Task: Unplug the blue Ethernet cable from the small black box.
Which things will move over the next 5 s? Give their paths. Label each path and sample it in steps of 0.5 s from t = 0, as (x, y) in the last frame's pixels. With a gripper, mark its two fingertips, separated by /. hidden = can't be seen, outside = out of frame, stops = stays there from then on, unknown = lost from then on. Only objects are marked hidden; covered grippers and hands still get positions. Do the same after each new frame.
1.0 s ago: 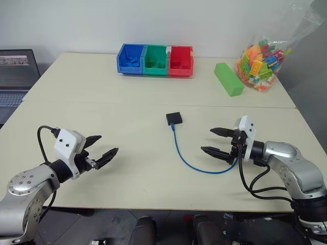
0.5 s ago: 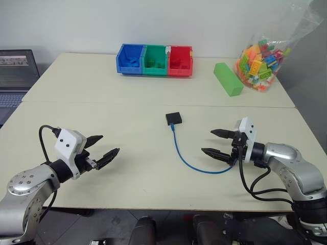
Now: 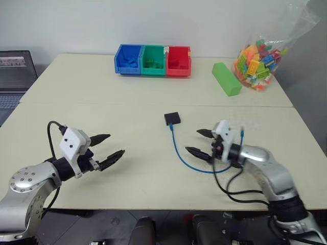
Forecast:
small black box: (173, 118) (173, 118) (172, 119) (161, 123) (135, 134) (134, 133) (135, 135) (140, 139) stops
blue Ethernet cable: (207, 151) (207, 151) (208, 151) (209, 151) (209, 144) (208, 144) (209, 145) (212, 148) stops
left gripper: (110, 135)/(125, 151) (120, 139)/(131, 157) (118, 138)/(129, 155) (119, 134)/(129, 147) (139, 130)/(140, 134) (139, 134)/(141, 138) (141, 137)/(142, 140) (146, 142)/(146, 145) stops
right gripper: (197, 131)/(185, 148) (176, 130)/(165, 138) (174, 127)/(166, 131) (169, 128)/(167, 130) (154, 133)/(155, 137) (152, 132)/(154, 137) (151, 132)/(153, 141) (155, 135)/(154, 149) (153, 139)/(151, 150) (153, 140)/(152, 147) (153, 142)/(152, 147)

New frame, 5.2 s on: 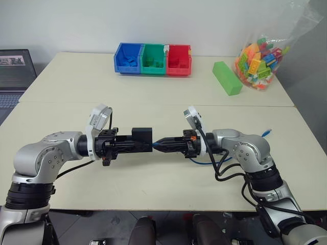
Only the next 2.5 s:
small black box: (142, 140) (133, 143) (124, 135) (104, 122) (90, 127) (90, 128)
blue Ethernet cable: (213, 150) (222, 145) (229, 135) stops
left gripper: (148, 144)/(148, 147) (139, 147)/(139, 150) (127, 137)/(129, 141) (103, 121)/(111, 125) (84, 129)/(98, 132) (74, 140)/(96, 145)
right gripper: (154, 143)/(153, 147) (177, 129)/(175, 132) (188, 110)/(183, 117) (175, 110)/(167, 126) (165, 117)/(159, 135) (178, 124)/(172, 142)

